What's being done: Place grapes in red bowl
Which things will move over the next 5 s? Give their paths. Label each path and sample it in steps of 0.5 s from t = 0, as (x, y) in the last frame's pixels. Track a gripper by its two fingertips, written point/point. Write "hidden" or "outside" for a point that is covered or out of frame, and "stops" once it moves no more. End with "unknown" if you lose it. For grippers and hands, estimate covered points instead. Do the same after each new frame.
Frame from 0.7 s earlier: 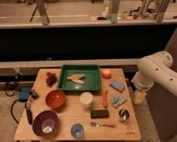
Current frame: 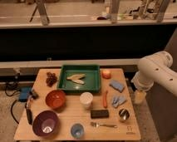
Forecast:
robot's right gripper: (137, 103)/(132, 83) (137, 103)/(132, 83) (135, 102)/(129, 82) (126, 99)/(119, 79) (117, 96)/(108, 77) (108, 93)/(99, 75) (100, 91)/(90, 73) (93, 88)/(83, 71) (89, 86)/(78, 70) (86, 85)/(74, 69) (82, 84)/(70, 69)

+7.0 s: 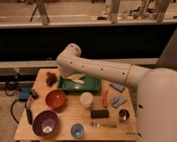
robot's right gripper: (64, 78)/(61, 75) (60, 79)/(59, 78) (59, 81)/(58, 80) (60, 81)/(53, 76) (63, 77)/(50, 67) (60, 77)/(48, 65) (56, 77)/(45, 65) (55, 77)/(43, 65) (53, 78)/(42, 67) (53, 80)/(42, 69) (54, 81)/(42, 70)

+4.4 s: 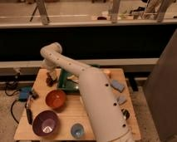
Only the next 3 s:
robot's right gripper: (53, 79)/(42, 68) (54, 81)/(42, 70) (54, 81)/(42, 71) (53, 81)/(41, 71) (53, 82)/(41, 72) (53, 82)/(41, 73) (53, 83)/(41, 74)

